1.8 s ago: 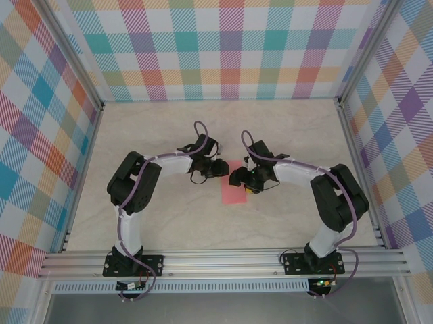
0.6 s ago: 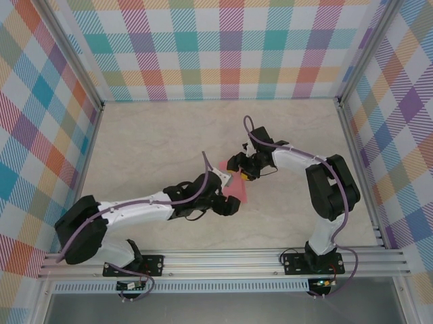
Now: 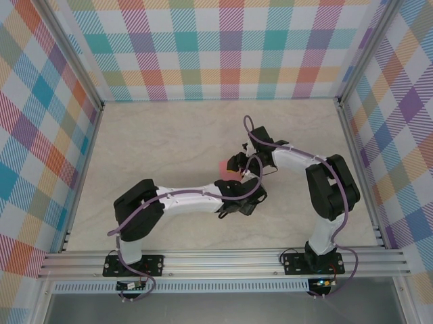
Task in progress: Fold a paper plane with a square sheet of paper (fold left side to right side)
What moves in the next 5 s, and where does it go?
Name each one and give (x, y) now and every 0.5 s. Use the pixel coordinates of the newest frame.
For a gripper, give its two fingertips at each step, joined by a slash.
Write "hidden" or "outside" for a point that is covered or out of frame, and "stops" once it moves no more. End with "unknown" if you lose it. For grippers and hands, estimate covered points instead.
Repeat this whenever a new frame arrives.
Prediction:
robot's left gripper: (234, 192)/(249, 202) (235, 195)/(237, 197) (235, 196)/(235, 196) (234, 196)/(234, 196) (231, 194)/(231, 194) (224, 191)/(224, 191) stops
robot's right gripper: (228, 171)/(237, 176) (228, 171)/(237, 176) (232, 159)/(245, 166) (259, 161)/(267, 166) (246, 197)/(246, 198) (243, 200)/(244, 201) stops

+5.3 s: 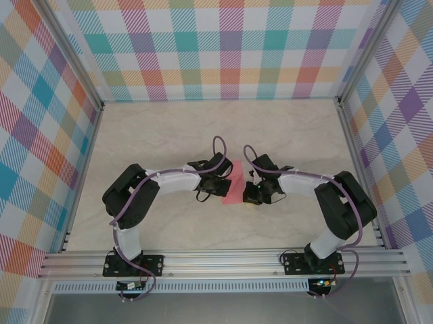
robot's left gripper: (223, 189)/(223, 189) (223, 189)/(223, 189) (223, 189)/(223, 189) (222, 188)/(222, 188) (223, 187)/(223, 187) (223, 189)/(223, 189) (223, 189)/(223, 189) (223, 189)/(223, 189) (223, 189)/(223, 189) (222, 189)/(224, 190) (223, 182)/(230, 184)
robot's right gripper: (245, 202)/(245, 202) (244, 201)/(245, 202) (244, 202)/(245, 202) (244, 202)/(245, 202) (244, 202)/(245, 202) (244, 202)/(245, 202) (246, 197)/(247, 197) (233, 181)/(233, 181) (232, 182)/(232, 182) (234, 185)/(235, 185) (234, 185)/(235, 185)

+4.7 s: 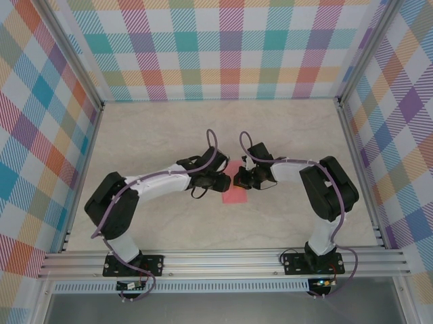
robot's left gripper: (219, 182)/(226, 184) (229, 192)/(236, 193) (230, 196)/(235, 197) (227, 198)/(231, 198) stops
robot's right gripper: (234, 184)/(235, 185) (234, 185)/(234, 185) (234, 185)/(234, 185) (234, 185)/(235, 185) (231, 185)/(231, 185) (230, 192)/(230, 192) (231, 191)/(231, 191) (243, 178)/(243, 178) (243, 172)/(243, 172) (233, 190)/(233, 190) (231, 188)/(231, 188)

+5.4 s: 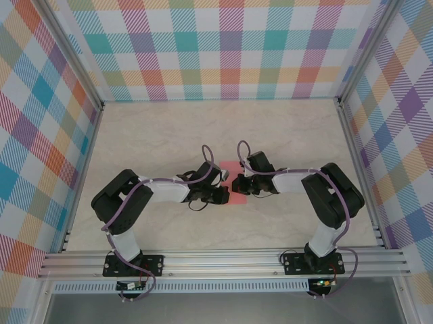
robot's left gripper: (227, 199)/(227, 199) (227, 199)/(227, 199) (227, 198)/(227, 198) (227, 198)/(227, 198) (226, 199)/(226, 199) (223, 201)/(223, 201) (222, 204)/(222, 204) (208, 194)/(218, 194) (221, 181)/(229, 180) (222, 179)/(223, 179) (220, 177)/(221, 177)
robot's right gripper: (233, 189)/(233, 189) (237, 183)/(237, 183) (246, 177)/(246, 177) (241, 174)/(241, 174) (234, 184)/(235, 184) (235, 184)/(235, 184) (235, 184)/(235, 184) (233, 171)/(243, 173) (245, 190)/(262, 193) (236, 191)/(254, 196) (227, 180)/(240, 186)

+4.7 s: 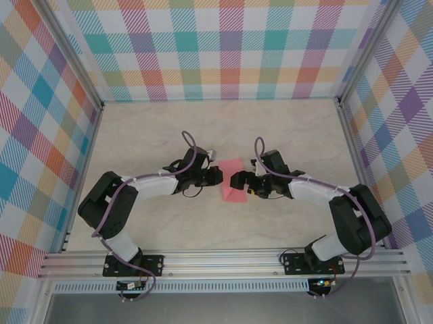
pink paper sheet: (233, 180) (232, 180) (231, 173) (225, 153) (219, 136) (221, 140) (218, 153) (206, 167) (211, 178) (219, 182) (221, 182)
robot's left gripper: (221, 177)/(222, 177) (218, 178)/(221, 177) (196, 173)/(212, 168) (206, 153)/(214, 151) (217, 149)/(219, 150) (218, 149)/(218, 149) (215, 168)/(215, 168) (203, 176)/(203, 176) (215, 186)/(215, 186) (225, 187)/(234, 190) (211, 170)/(225, 168)
robot's right gripper: (230, 185)/(247, 191) (227, 180)/(234, 184) (230, 170)/(230, 170) (229, 138)/(229, 138) (221, 140)/(221, 140) (224, 144)/(224, 145) (259, 159)/(281, 163) (290, 174)/(317, 179) (292, 177)/(320, 183) (290, 181)/(318, 185) (260, 181)/(284, 184)

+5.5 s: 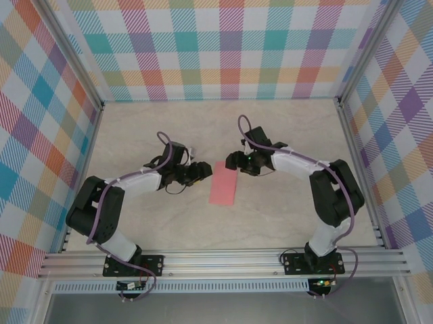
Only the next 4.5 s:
robot's left gripper: (203, 177)/(212, 173) (204, 181)/(213, 176) (209, 183)/(218, 178) (213, 183)/(221, 179) (213, 184)/(219, 181) (213, 185)/(219, 182) (217, 184)/(217, 184) (216, 187)/(216, 187) stops
robot's right gripper: (228, 166)/(241, 170) (226, 166)/(237, 169) (226, 167)/(236, 168) (224, 167)/(234, 168) (223, 167)/(233, 168) (223, 167)/(233, 168) (222, 165)/(236, 166) (224, 193)/(239, 184) (211, 214)/(222, 197) (215, 205)/(217, 202)

